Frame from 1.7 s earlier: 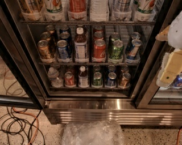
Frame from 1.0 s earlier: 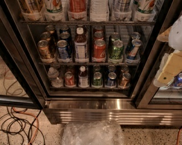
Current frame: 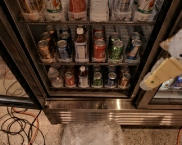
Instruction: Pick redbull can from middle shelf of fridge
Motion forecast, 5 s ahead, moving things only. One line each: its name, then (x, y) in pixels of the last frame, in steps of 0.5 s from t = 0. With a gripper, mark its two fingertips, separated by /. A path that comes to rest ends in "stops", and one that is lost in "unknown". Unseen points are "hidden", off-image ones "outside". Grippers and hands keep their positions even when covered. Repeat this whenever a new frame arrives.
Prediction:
robot gripper with yellow fingers: (142, 87)/(160, 44) (139, 88)/(163, 52) (131, 90)/(162, 61) (121, 93)/(159, 70) (111, 95)/(155, 79) (99, 109)/(143, 90) (96, 104)/(138, 85) (99, 86)/(140, 66) (103, 75)/(145, 52) (106, 72)/(150, 51) (117, 65)/(159, 48)

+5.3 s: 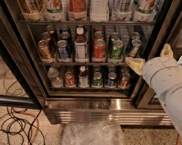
robot gripper with yellow fingers: (126, 59)/(167, 45) (128, 53)/(163, 40) (130, 53)/(163, 42) (132, 56)/(165, 47) (134, 59)/(167, 51) (127, 61)/(169, 51) (120, 70)/(160, 59) (121, 71)/(152, 63) (121, 72)/(150, 64) (117, 69)/(146, 61) (112, 67)/(140, 58)

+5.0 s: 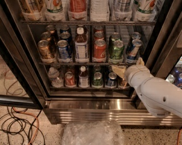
robot gripper with yellow fingers: (112, 67)/(140, 58) (114, 65)/(138, 58) (115, 63)/(138, 56) (114, 58)/(142, 48) (114, 56)/(144, 45) (114, 55)/(144, 45) (115, 55)/(144, 44) (115, 54)/(145, 43) (115, 54)/(144, 42) (114, 54)/(144, 42) (113, 54)/(143, 42)

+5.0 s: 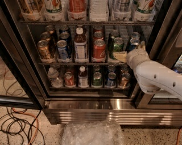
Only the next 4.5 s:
blue and silver Red Bull can: (132, 49) (131, 48) (132, 48) (132, 48) (132, 45) (131, 41) (131, 40) (131, 41) (130, 42) (123, 51)
robot gripper with yellow fingers: (113, 54)/(143, 42) (118, 52)/(139, 43) (125, 48)/(140, 44) (125, 49)/(140, 44) (125, 46)/(140, 41) (124, 43)/(140, 37) (123, 41)/(139, 36) (123, 43)/(137, 35) (122, 44)/(136, 35) (115, 51)/(130, 44)

